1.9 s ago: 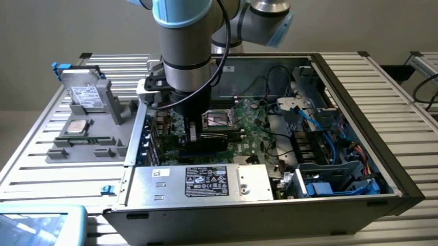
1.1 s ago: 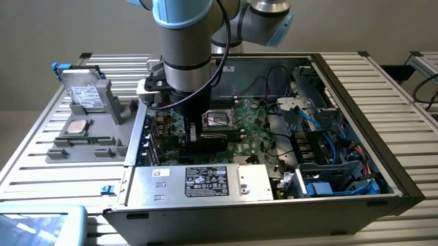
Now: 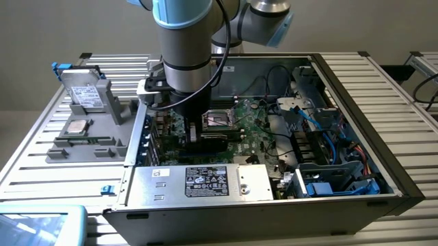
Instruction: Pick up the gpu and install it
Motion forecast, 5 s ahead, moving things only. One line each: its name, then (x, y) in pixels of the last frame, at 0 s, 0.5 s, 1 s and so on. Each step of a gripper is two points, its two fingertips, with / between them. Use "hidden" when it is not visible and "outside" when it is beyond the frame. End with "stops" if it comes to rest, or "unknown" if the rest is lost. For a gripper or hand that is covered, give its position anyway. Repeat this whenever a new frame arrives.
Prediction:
gripper: (196, 143)/(196, 150) (196, 143)/(196, 150) (196, 143)/(196, 150) (196, 143)/(196, 150) (195, 140)/(196, 151) (195, 136)/(196, 147) (195, 129)/(195, 140) (194, 123)/(194, 134) stops

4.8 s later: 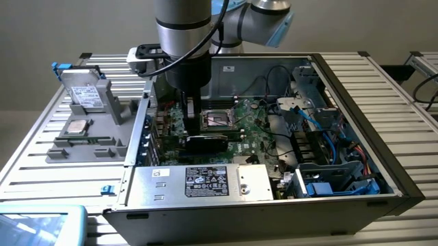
gripper: (194, 122)/(194, 134) (194, 124)/(194, 132) (194, 128)/(194, 128) (193, 129)/(193, 130) (187, 131)/(187, 132) (186, 132)/(186, 133) (184, 133)/(184, 134) stops

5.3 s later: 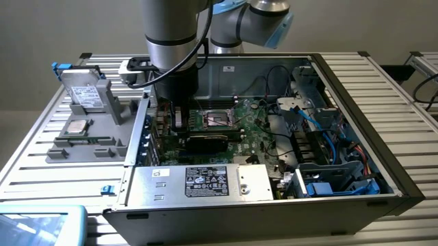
gripper: (184, 135)/(184, 136) (184, 136)/(184, 136) (184, 137)/(184, 137) (183, 136)/(183, 137) (187, 130)/(187, 131) (194, 129)/(194, 130) (200, 131)/(200, 132) (201, 133)/(201, 134) (201, 135)/(201, 135) (201, 136)/(201, 136) (200, 131)/(200, 132)

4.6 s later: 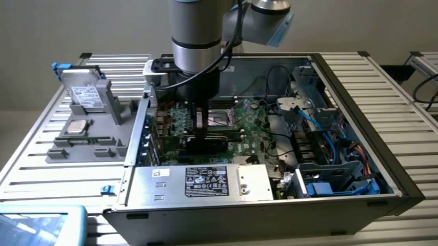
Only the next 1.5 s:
gripper: (201, 136)/(201, 136) (200, 130)/(200, 131) (199, 125)/(199, 126) (199, 125)/(199, 126)

